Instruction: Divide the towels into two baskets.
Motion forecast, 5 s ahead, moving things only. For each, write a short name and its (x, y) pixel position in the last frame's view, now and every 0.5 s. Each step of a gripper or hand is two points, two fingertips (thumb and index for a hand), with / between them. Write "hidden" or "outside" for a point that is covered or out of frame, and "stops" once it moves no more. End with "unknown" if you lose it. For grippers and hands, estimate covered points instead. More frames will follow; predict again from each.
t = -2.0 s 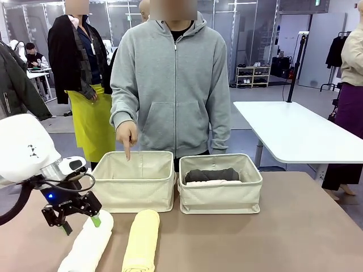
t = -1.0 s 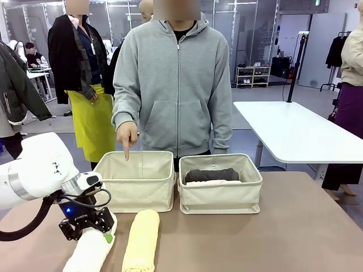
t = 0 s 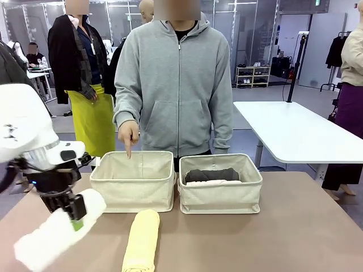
rolled white towel: (61, 230) (60, 225) (76, 189) (97, 167) (119, 162) (133, 161) (136, 169) (142, 177) stops
robot's left gripper: (80, 229)/(72, 226) (79, 225)/(76, 218) (82, 201)/(84, 190) (111, 165)/(117, 156) (129, 160)/(133, 152) (140, 169)/(142, 161) (139, 173)/(142, 160) (140, 170)/(144, 155) (141, 173)/(144, 157) (145, 172)/(148, 157) (145, 167)/(146, 154)

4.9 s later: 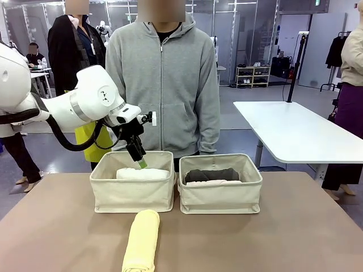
human hand on the left: outside outside outside outside (136, 164)/(131, 172) (137, 164)/(132, 172) (138, 164)/(133, 172) (142, 160)/(137, 169) (145, 150)/(139, 161) (147, 144)/(140, 156) (145, 144)/(139, 157)
robot's left gripper: (145, 167)/(146, 154) (145, 167)/(146, 154) (145, 165)/(145, 153) (133, 152)/(129, 149) (89, 133)/(85, 147) (9, 150)/(10, 170) outside outside outside outside (40, 172)/(35, 188)

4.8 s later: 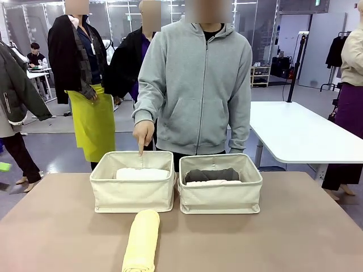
rolled yellow towel: (142, 243) (142, 243) (142, 243) (142, 243) (142, 243) (142, 243) (145, 243) (151, 244) (154, 245) (147, 242) (132, 237)
human hand on the left: (147, 144)/(141, 156) (142, 144)/(136, 157) (137, 143)/(130, 157) (135, 143)/(129, 157) (134, 144)/(128, 158) (133, 144)/(128, 159) (133, 145)/(128, 159) (133, 146)/(127, 161) stops
robot's left gripper: (5, 171)/(6, 188) (85, 184)/(71, 200) (116, 208)/(96, 220) (116, 207)/(96, 220) (125, 212)/(103, 226) (139, 225)/(114, 240) (152, 238)/(126, 250) (164, 242)/(140, 251) (166, 248)/(153, 252) (169, 247)/(158, 250) (146, 243)/(136, 240)

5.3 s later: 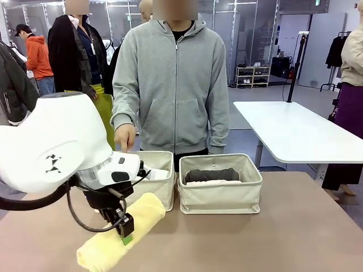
rolled yellow towel: (121, 233) (122, 233) (116, 183) (124, 157) (135, 159) (133, 166) hidden hidden hidden hidden hidden
human hand on the left: (131, 146)/(125, 162) (131, 146)/(125, 162) (130, 146)/(124, 161) (133, 141)/(127, 155) outside outside outside outside outside outside outside
human hand on the right: outside (208, 168)/(212, 176) (207, 167)/(211, 175) (206, 167)/(210, 175) (206, 167)/(210, 175) outside outside outside outside (201, 168)/(205, 176) (202, 168)/(206, 176)
robot's left gripper: (130, 241)/(122, 233) (129, 241)/(122, 233) (117, 195)/(114, 185) (121, 162)/(120, 154) (134, 163)/(136, 155) (128, 172)/(132, 155) (127, 171)/(131, 154) (128, 173)/(132, 156) (128, 172)/(132, 155) (128, 167)/(130, 151) (98, 151)/(98, 139)

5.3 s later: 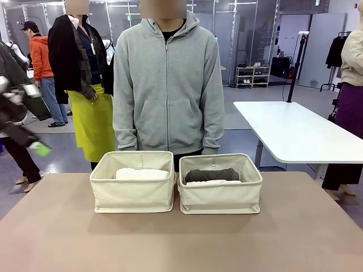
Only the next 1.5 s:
robot's left gripper: (55, 153)/(57, 148) outside outside outside

